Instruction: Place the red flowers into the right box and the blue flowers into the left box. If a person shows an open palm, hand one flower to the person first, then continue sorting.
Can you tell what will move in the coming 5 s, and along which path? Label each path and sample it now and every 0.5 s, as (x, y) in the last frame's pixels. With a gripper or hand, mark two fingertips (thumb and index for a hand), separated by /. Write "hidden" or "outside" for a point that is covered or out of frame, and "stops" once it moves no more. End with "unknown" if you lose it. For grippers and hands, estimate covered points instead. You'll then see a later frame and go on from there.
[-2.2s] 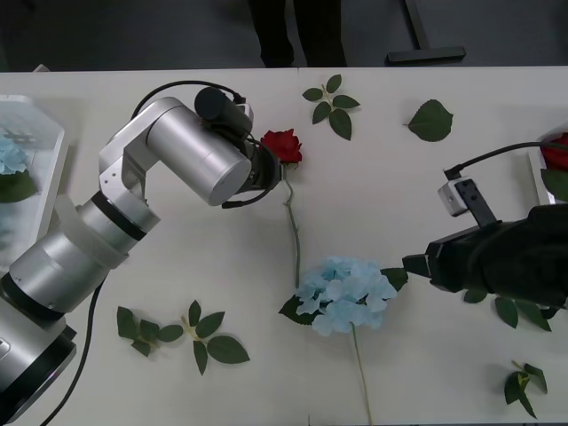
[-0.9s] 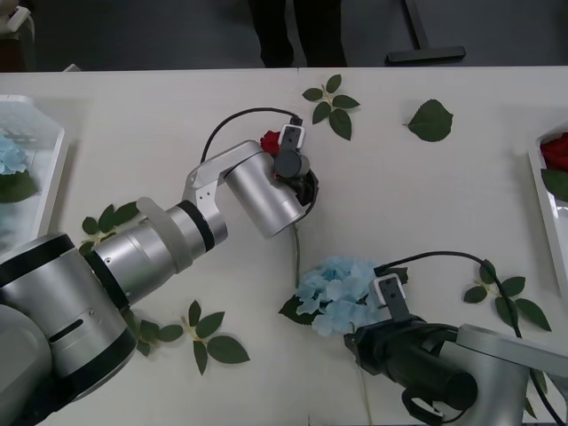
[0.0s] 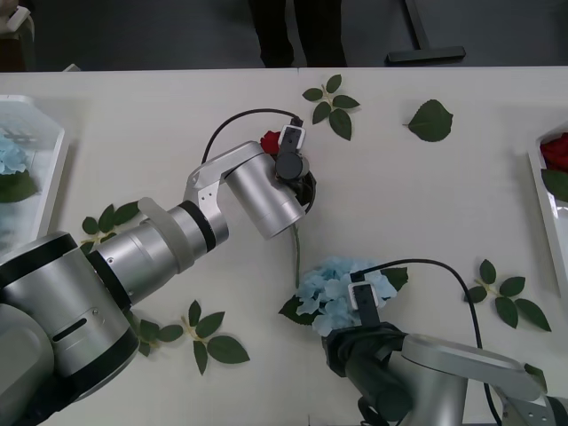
red rose with stem: (286, 197) (283, 199) (285, 191) (291, 155) (298, 106) (348, 92) (370, 88) (373, 85) stops
blue hydrangea with stem: (346, 321) (345, 322) (346, 314) (374, 272) (417, 212) (429, 213) (432, 219) stops
robot's left gripper: (304, 184)/(278, 177) (288, 179)/(287, 179) (291, 177)/(291, 177) (293, 121)/(292, 121) (297, 84)/(296, 84) (356, 55)/(356, 55) (383, 47)/(383, 47) (382, 43)/(381, 43) stops
robot's right gripper: (326, 340)/(370, 334) (334, 329)/(355, 326) (345, 325)/(346, 325) (387, 246)/(388, 246) (424, 206)/(424, 206) (435, 217)/(436, 217) (415, 223)/(450, 227) (413, 222)/(445, 209) (418, 182)/(431, 174) (369, 213)/(383, 200) (355, 206)/(355, 206)

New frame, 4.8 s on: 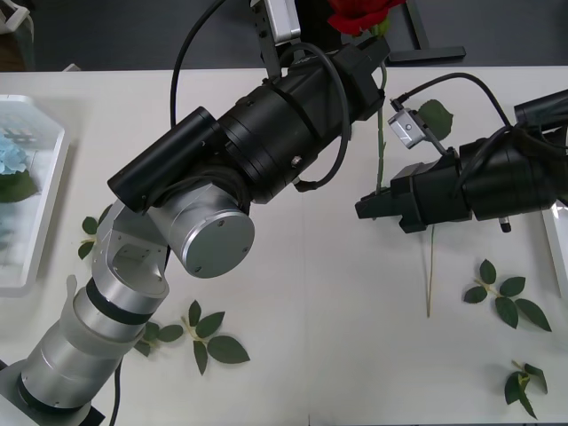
red rose with stem: (374, 83) (381, 86) (377, 83) (495, 75) hidden hidden hidden hidden hidden hidden hidden
human hand: outside outside outside outside outside outside outside (287, 1)/(301, 7) (271, 24)/(290, 37) (244, 63)/(272, 88) (222, 94)/(258, 127)
robot's left gripper: (382, 39)/(381, 39) (389, 37)/(375, 41) (413, 30)/(356, 46) (411, 31)/(355, 47) (327, 52)/(277, 70) (240, 131)/(215, 108) (155, 181)/(153, 137) (132, 219)/(139, 174) (148, 234)/(153, 188) stops
robot's right gripper: (357, 208)/(361, 205) (355, 206)/(356, 206) (358, 202)/(358, 202) (495, 177)/(496, 177) outside outside outside outside (477, 215)/(510, 209) (449, 235)/(487, 229) (423, 237)/(464, 236)

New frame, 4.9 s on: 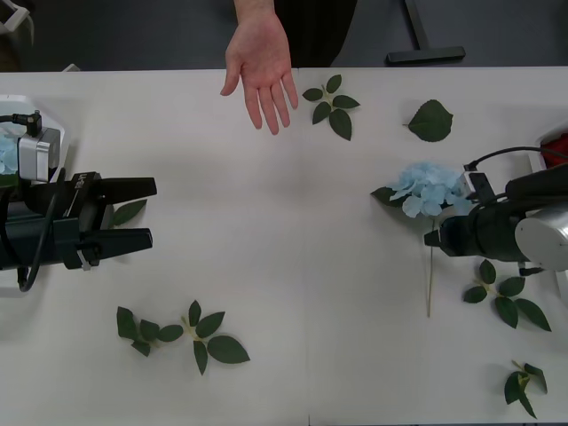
blue hydrangea with stem: (432, 219) (430, 220) (429, 221) (438, 183) (434, 78) (404, 4) hidden hidden hidden (274, 6) hidden
human hand: (223, 94)/(258, 128) (219, 92)/(255, 124) (215, 89)/(251, 120) (213, 88)/(248, 117) (229, 85)/(261, 113) (252, 80)/(279, 106) outside outside outside outside outside
robot's right gripper: (429, 240)/(470, 237) (409, 233)/(450, 231) (422, 235)/(439, 234) (428, 227)/(428, 227) (438, 73)/(438, 74) outside outside outside outside (416, 58)/(427, 27) (483, 162)/(476, 132)

